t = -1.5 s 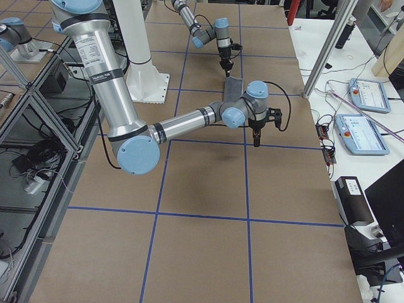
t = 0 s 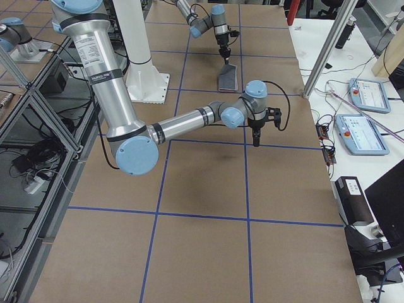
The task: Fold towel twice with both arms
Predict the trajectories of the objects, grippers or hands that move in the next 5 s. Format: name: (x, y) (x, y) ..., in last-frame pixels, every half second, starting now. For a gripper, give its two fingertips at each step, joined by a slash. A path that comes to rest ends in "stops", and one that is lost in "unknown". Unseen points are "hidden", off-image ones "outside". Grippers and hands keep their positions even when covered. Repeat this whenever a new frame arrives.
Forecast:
grey and pink towel: (228, 78) (228, 79) (227, 82) (226, 84) (226, 86) stops
robot's left gripper: (227, 64)/(227, 64) (229, 65)/(229, 65) (224, 71)/(224, 71) (224, 75)/(224, 75) (227, 77)/(227, 77) (228, 79)/(228, 79) (229, 83)/(229, 83) (230, 85)/(230, 85) (230, 86)/(231, 86) (229, 86)/(233, 87) (230, 75)/(235, 78)

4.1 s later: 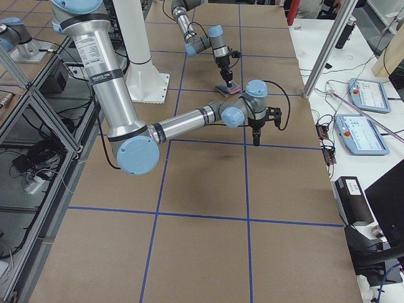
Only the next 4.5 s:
robot's left gripper: (230, 87)/(231, 87) (228, 85)/(234, 86) (230, 70)/(234, 74) (235, 46)/(234, 52) (240, 20)/(236, 26) outside/(233, 4) outside outside outside outside
robot's right gripper: (257, 130)/(256, 145) (256, 131)/(256, 145) (257, 135)/(257, 150) (257, 157)/(260, 174) (248, 189)/(254, 209) (223, 220)/(226, 245) (222, 218)/(221, 244) (224, 217)/(223, 242) stops

